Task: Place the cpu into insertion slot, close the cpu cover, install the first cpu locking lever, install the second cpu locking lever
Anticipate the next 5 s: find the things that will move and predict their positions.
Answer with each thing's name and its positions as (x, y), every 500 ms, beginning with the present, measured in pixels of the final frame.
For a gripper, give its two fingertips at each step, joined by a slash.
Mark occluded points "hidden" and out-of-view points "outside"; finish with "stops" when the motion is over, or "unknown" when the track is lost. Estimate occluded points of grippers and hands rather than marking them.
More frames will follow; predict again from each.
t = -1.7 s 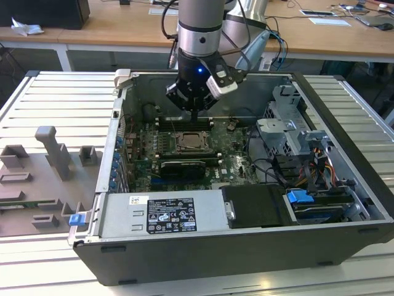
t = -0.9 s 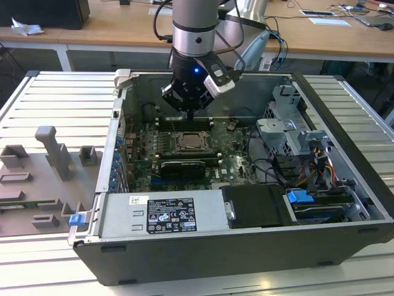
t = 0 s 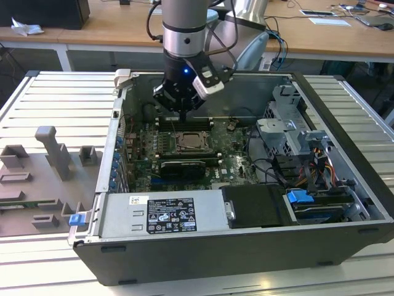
gripper: (182, 124)/(182, 124) (176, 124)/(176, 124) (170, 124)/(170, 124) (166, 125)/(166, 125) (165, 125)/(165, 125) (165, 121)/(164, 121) (164, 120)/(164, 120) (164, 120)/(164, 120) (165, 119)/(165, 119) (168, 119)/(168, 119) (172, 119)/(172, 119)

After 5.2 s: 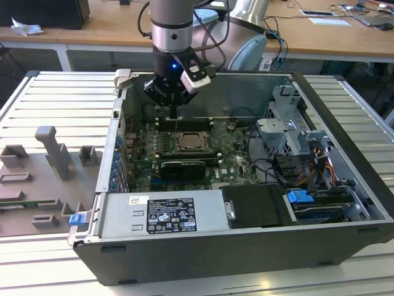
metal CPU locking lever: (177, 125) (184, 126) (188, 127) (188, 127) (188, 127) (189, 128) (189, 129) stops
gripper: (174, 119)/(174, 119) (182, 119)/(182, 119) (190, 118)/(190, 118) (191, 124)/(191, 124) (192, 124)/(192, 124) (193, 124)/(193, 124) (195, 126)/(195, 126) (197, 128)/(197, 128) (197, 129)/(197, 129) stops

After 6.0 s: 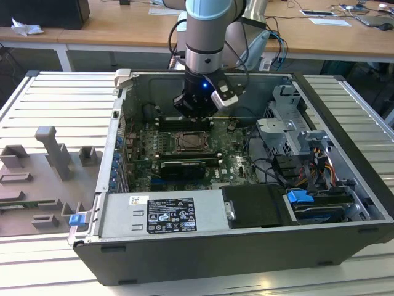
gripper: (198, 128)/(198, 129) (198, 129)/(198, 129) (198, 129)/(198, 130) (198, 130)/(198, 130) (198, 130)/(198, 130) (198, 130)/(198, 131) (198, 131)/(198, 131) (199, 125)/(199, 125) (200, 121)/(199, 121) (200, 126)/(200, 127) (201, 130)/(200, 130)

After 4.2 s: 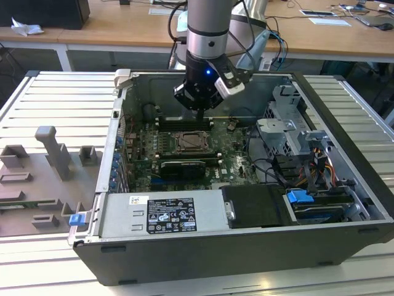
gripper: (200, 122)/(200, 122) (201, 129)/(201, 129) (200, 131)/(200, 131) (200, 134)/(199, 134) (200, 138)/(199, 138) (200, 142)/(200, 142) (200, 143)/(200, 143) (200, 142)/(200, 142) (200, 144)/(200, 144) (199, 145)/(199, 145) (194, 145)/(194, 145)

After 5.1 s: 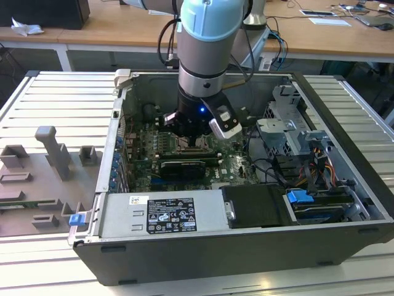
gripper: (193, 145)/(192, 145) (188, 145)/(188, 145) (186, 147)/(185, 147) (184, 148)/(184, 148) (182, 150)/(182, 150) (181, 152)/(181, 152) (181, 154)/(181, 154) (180, 155)/(179, 155) (178, 155)/(178, 155) stops

